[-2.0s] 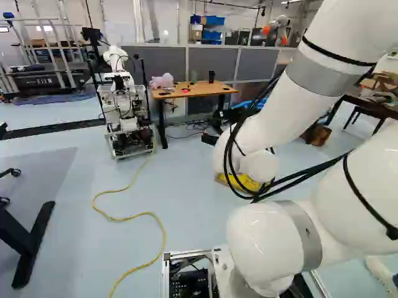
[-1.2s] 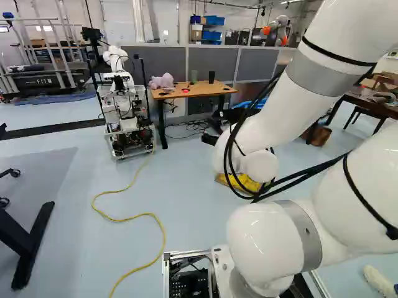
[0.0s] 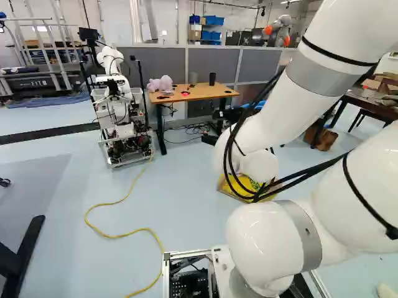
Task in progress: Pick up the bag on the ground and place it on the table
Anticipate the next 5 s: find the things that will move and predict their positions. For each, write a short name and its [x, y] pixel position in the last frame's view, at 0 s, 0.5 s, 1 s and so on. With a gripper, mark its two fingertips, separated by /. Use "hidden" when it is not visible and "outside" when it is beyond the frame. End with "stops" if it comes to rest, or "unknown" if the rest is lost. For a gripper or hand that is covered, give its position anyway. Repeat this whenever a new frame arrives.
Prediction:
yellow lemon-print tote bag: [246, 183] [239, 185] [231, 188] [223, 194] [215, 200] [213, 208] [214, 216] stops
robot's right gripper: [206, 134]/[233, 133] [206, 134]/[233, 133] [206, 134]/[233, 133] [206, 134]/[233, 133] [206, 134]/[233, 133] [206, 134]/[233, 133] [206, 134]/[233, 133] [206, 133]/[233, 132] [204, 134]/[230, 133] [202, 139]/[227, 138] [200, 146]/[223, 145]

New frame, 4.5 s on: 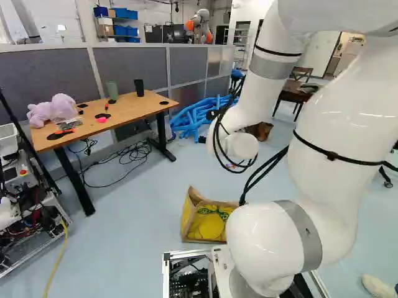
robot's right gripper: [202, 139]/[227, 138] [200, 146]/[223, 145] [200, 157]/[222, 156] [200, 168]/[222, 167] [200, 176]/[222, 174] [200, 182]/[221, 180] [198, 184]/[220, 187] [198, 186]/[219, 194] [199, 188]/[217, 201] [201, 190]/[215, 207] [205, 192]/[213, 212]

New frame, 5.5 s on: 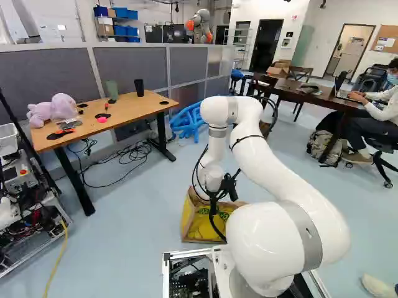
yellow lemon-print tote bag: [214, 218] [214, 218] [214, 218] [214, 218] [215, 216] [215, 214] [216, 211] [216, 207] [216, 204] [216, 201] [217, 197]
robot's right gripper: [207, 195]/[211, 215] [207, 198]/[210, 219] [206, 202]/[210, 222] [207, 205]/[209, 220] [208, 212]/[208, 214] [208, 210]/[208, 212] [208, 207]/[209, 209] [209, 204]/[209, 206] [209, 200]/[210, 202] [209, 197]/[210, 199] [210, 195]/[210, 197]

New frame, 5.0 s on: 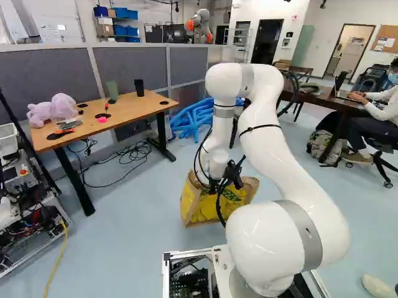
yellow lemon-print tote bag: [217, 197] [218, 194] [221, 186] [222, 178] [220, 173] [220, 170] [220, 169] [222, 169] [225, 169] [225, 163] [226, 155]
robot's right gripper: [210, 195]/[210, 197] [211, 191]/[212, 193] [214, 184]/[214, 186] [214, 175]/[214, 177] [213, 169]/[213, 170] [213, 165]/[213, 167] [213, 164]/[214, 166] [215, 164]/[216, 166] [218, 163]/[219, 165] [218, 156]/[219, 158] [218, 149]/[219, 150]

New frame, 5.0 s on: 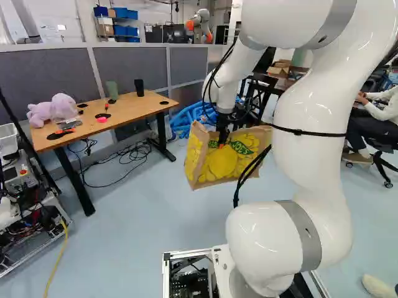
yellow lemon-print tote bag: [226, 155] [227, 149] [229, 143] [230, 137] [232, 131] [236, 125] [239, 119] [242, 111] [242, 104] [240, 96] [242, 89]
robot's right gripper: [218, 149]/[219, 150] [219, 142]/[219, 144] [219, 136]/[220, 138] [221, 130]/[221, 132] [222, 124]/[223, 125] [226, 118]/[227, 119] [229, 112]/[231, 113] [231, 105]/[232, 106] [231, 97]/[232, 98] [228, 89]/[229, 91] [229, 83]/[230, 84]

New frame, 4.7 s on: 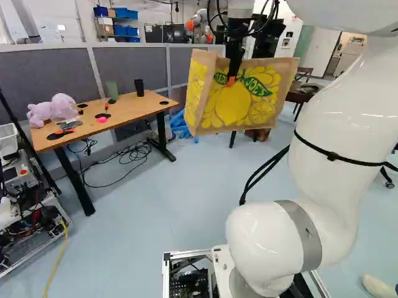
yellow lemon-print tote bag: [239, 93] [243, 86] [245, 83] [246, 80] stops
robot's right gripper: [227, 87]/[228, 88] [230, 81]/[231, 82] [233, 74]/[234, 75] stops

